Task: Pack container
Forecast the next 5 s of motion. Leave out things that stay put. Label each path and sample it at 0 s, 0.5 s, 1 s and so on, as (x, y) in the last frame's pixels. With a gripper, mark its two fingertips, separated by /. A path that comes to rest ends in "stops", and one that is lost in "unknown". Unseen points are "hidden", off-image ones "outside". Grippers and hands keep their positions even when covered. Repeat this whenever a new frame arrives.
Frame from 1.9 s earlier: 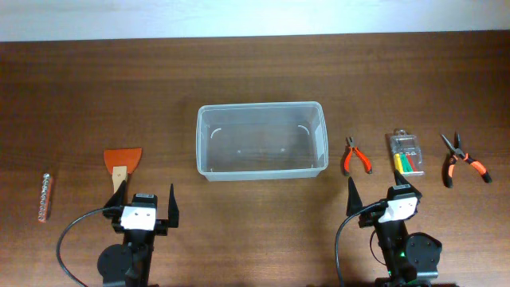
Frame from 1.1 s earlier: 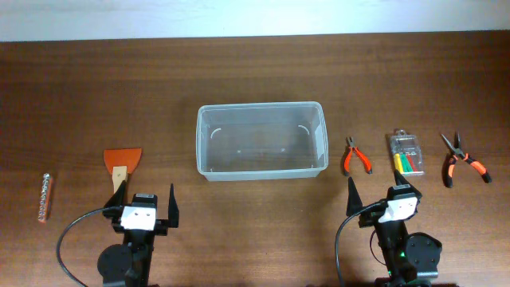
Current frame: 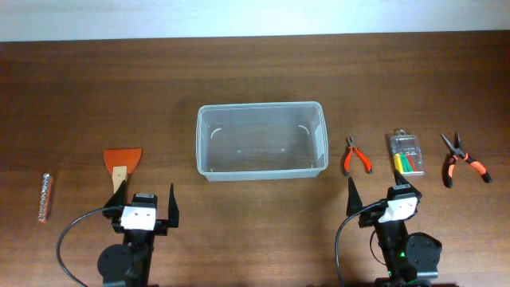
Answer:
robot's right gripper: (352, 179)/(393, 172) (352, 179)/(393, 172) (353, 179)/(395, 172) (365, 172)/(408, 170) (428, 150)/(483, 164) (439, 135)/(497, 147) (494, 143)/outside (489, 148)/outside (462, 145)/(505, 158) (443, 146)/(482, 157) (434, 150)/(470, 161)

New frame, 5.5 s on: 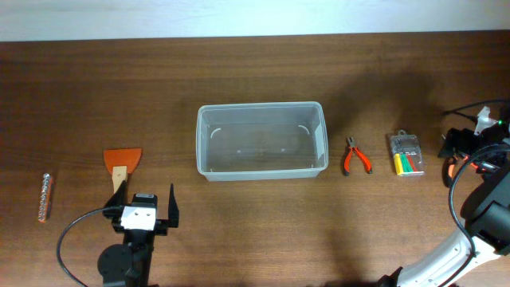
robot's right gripper: (440, 156)/(475, 170) (440, 154)/(475, 167) (433, 154)/(469, 163) (429, 159)/(463, 168) (429, 158)/(463, 168) (429, 158)/(464, 168) (430, 158)/(464, 168) (431, 158)/(465, 167) (430, 157)/(465, 168) (428, 159)/(463, 170) (432, 161)/(458, 169)

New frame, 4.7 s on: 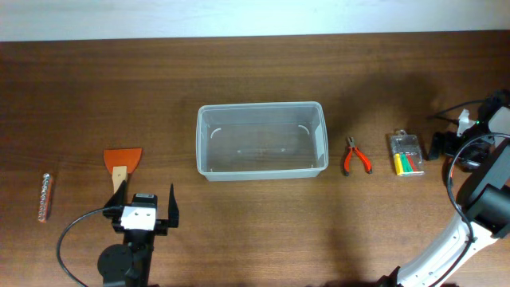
orange and black long-nose pliers: (464, 160) (464, 160) (464, 160) (464, 160) (464, 160) (464, 160) (464, 161) (465, 159) (469, 153) (473, 147) (445, 109)
robot's right gripper: (428, 159)/(463, 170) (434, 161)/(457, 168) (438, 161)/(453, 167) (438, 161)/(453, 167) (440, 162)/(452, 167) (443, 163)/(453, 167) (445, 164)/(452, 167) (447, 165)/(451, 167) (447, 167)/(450, 168) (458, 151)/(460, 151) (448, 101)/(449, 101)

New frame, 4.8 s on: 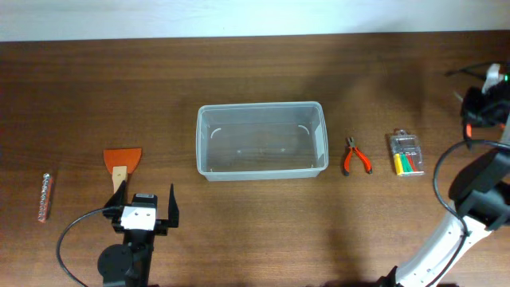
orange and black long-nose pliers: (481, 120) (392, 94) (315, 104) (258, 134) (259, 136) (259, 141) (271, 137) (279, 133) (277, 138) (276, 142) (276, 142)
robot's right gripper: (464, 122)/(465, 123) (387, 85)/(387, 85) (288, 106)/(288, 105) (256, 143)/(256, 143) (259, 144)/(260, 143) (258, 150)/(259, 149) (272, 146)/(273, 145) (275, 141)/(275, 140) (273, 148)/(278, 144) (276, 155)/(282, 149) (266, 117)/(292, 94)

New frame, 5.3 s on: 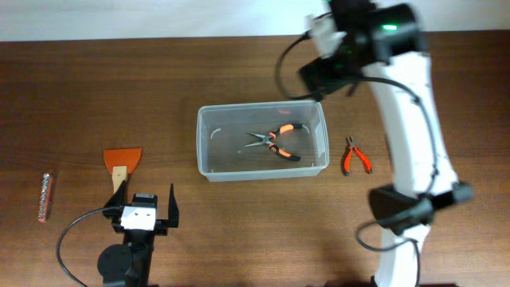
robot's right gripper: (310, 88)/(348, 67) (394, 104)/(439, 96) (400, 123)/(441, 121) (391, 145)/(428, 143) (385, 151)/(421, 150) (391, 153)/(426, 155) (390, 153)/(425, 155) (389, 151)/(423, 152) stops

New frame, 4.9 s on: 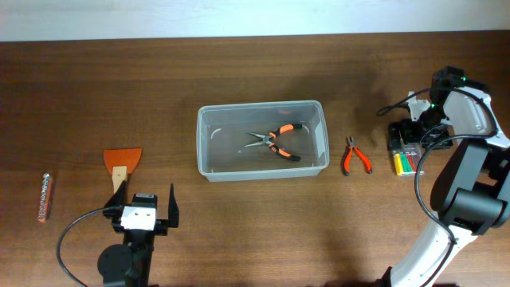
clear pack of colourful screwdrivers: (406, 154) (406, 154) (406, 154) (405, 154) (404, 154) (407, 142) (410, 127) (414, 112) (354, 115) (295, 117) (283, 135)
robot's right gripper: (390, 149)/(423, 148) (390, 148)/(423, 147) (387, 152)/(420, 152) (387, 154)/(418, 154) (390, 155)/(414, 154) (391, 156)/(413, 155) (396, 146)/(416, 146) (398, 109)/(419, 107) (340, 90)/(360, 80) (275, 120)/(288, 101) (270, 144)/(279, 125)

